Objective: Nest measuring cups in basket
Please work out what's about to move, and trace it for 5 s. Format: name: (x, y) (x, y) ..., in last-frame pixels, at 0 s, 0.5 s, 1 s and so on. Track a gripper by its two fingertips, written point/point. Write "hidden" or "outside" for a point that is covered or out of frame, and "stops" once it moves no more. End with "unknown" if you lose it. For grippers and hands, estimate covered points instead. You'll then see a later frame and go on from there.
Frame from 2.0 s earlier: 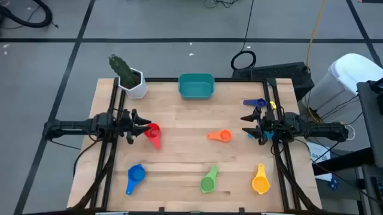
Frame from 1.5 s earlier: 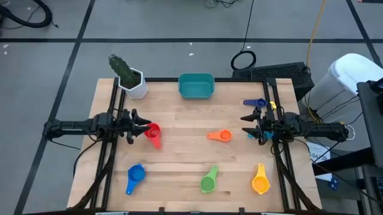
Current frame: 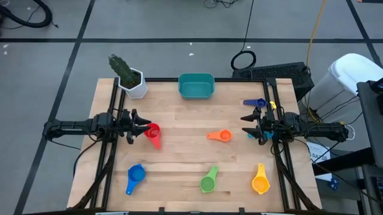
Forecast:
robot's left gripper: (152, 123)/(151, 128) (152, 123)/(151, 128) (152, 123)/(151, 128) (151, 122)/(150, 127) (146, 121)/(146, 126) (149, 122)/(150, 129) (147, 128)/(151, 133) (166, 130)/(169, 134) (175, 128)/(178, 132) (173, 125)/(177, 129) (156, 123)/(162, 126)

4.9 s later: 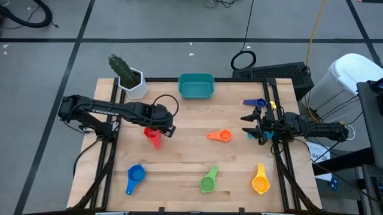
blue measuring cup: (135, 177) (135, 177) (135, 177) (135, 177) (135, 177) (135, 177) (135, 177) (135, 177) (135, 177) (137, 174) (139, 168)
robot's left gripper: (161, 124)/(166, 127) (153, 122)/(159, 125) (150, 128)/(156, 131) (145, 143)/(151, 145) (144, 160)/(150, 163) (135, 178)/(141, 180) (138, 177)/(144, 180) (138, 176)/(143, 179) (142, 173)/(146, 178) (147, 173)/(149, 175) (150, 171)/(150, 171)

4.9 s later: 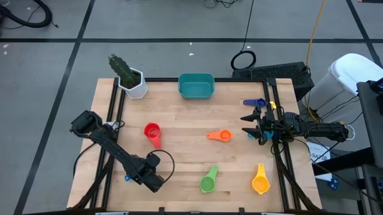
blue measuring cup: (138, 170) (142, 161) (144, 149) (144, 130) (144, 131) (147, 131) (151, 133) stops
robot's left gripper: (149, 172)/(150, 172) (151, 164)/(151, 164) (151, 145)/(151, 145) (154, 127)/(154, 127) (154, 129)/(154, 129) (157, 129)/(159, 130) (155, 130)/(159, 132) (151, 131)/(160, 134) (148, 135)/(155, 141) (142, 128)/(148, 135) (134, 125)/(140, 132)

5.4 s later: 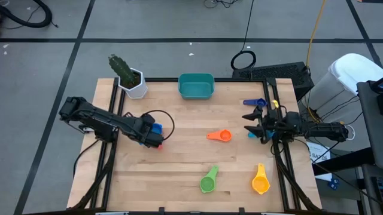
robot's left gripper: (137, 124)/(144, 131) (135, 123)/(141, 130) (118, 130)/(127, 135) (130, 127)/(138, 131) (138, 137)/(145, 141) (140, 138)/(147, 143) (142, 141)/(149, 145) (143, 141)/(150, 145) (143, 141)/(149, 146) (135, 137)/(142, 142) (136, 124)/(142, 129)
robot's right gripper: (244, 127)/(242, 118) (255, 116)/(253, 107) (229, 124)/(228, 113) (221, 130)/(220, 119) (220, 130)/(219, 119) (216, 128)/(216, 118) (198, 134)/(197, 124) (193, 130)/(193, 130) (194, 137)/(194, 137) stops

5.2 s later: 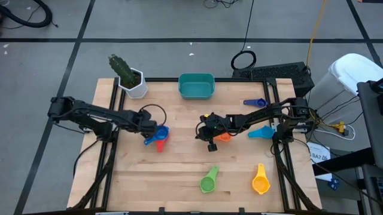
blue measuring cup: (157, 134) (161, 135) (169, 136) (173, 137) (175, 137) stops
red measuring cup: (161, 138) (164, 138) (171, 139) (175, 140) stops
robot's left gripper: (139, 123)/(146, 128) (149, 126)/(155, 131) (162, 125)/(167, 130) (171, 123)/(176, 127) (170, 117)/(175, 123) (150, 119)/(156, 125) (148, 126)/(153, 132) (155, 129)/(160, 135) (155, 133)/(159, 140) (162, 141)/(166, 148) (166, 130)/(170, 137)
robot's right gripper: (194, 138)/(194, 138) (195, 138)/(195, 138) (195, 138)/(195, 138) (195, 138)/(195, 138) (192, 144)/(191, 141) (187, 142)/(185, 133) (188, 142)/(186, 133) (189, 143)/(187, 134) (189, 143)/(187, 134) (189, 140)/(188, 132) (195, 134)/(194, 125)

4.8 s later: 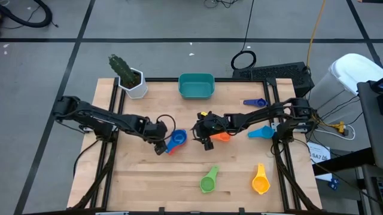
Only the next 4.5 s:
yellow measuring cup: (261, 180) (261, 180) (261, 180) (261, 180) (261, 180) (261, 180) (261, 182) (257, 180) (245, 170) (230, 158)
robot's left gripper: (161, 139)/(165, 145) (172, 119)/(175, 128) (177, 116)/(180, 126) (178, 118)/(180, 127) (179, 119)/(182, 129) (179, 119)/(181, 129) (177, 122)/(179, 132) (177, 123)/(178, 133) (179, 114)/(181, 123) (178, 110)/(181, 119)
robot's right gripper: (192, 138)/(190, 129) (215, 136)/(213, 128) (242, 154)/(242, 146) (248, 167)/(251, 159) (257, 180)/(263, 174) (259, 186)/(267, 182) (261, 186)/(268, 182) (261, 183)/(261, 183) (238, 172)/(238, 171) (230, 158)/(230, 158)

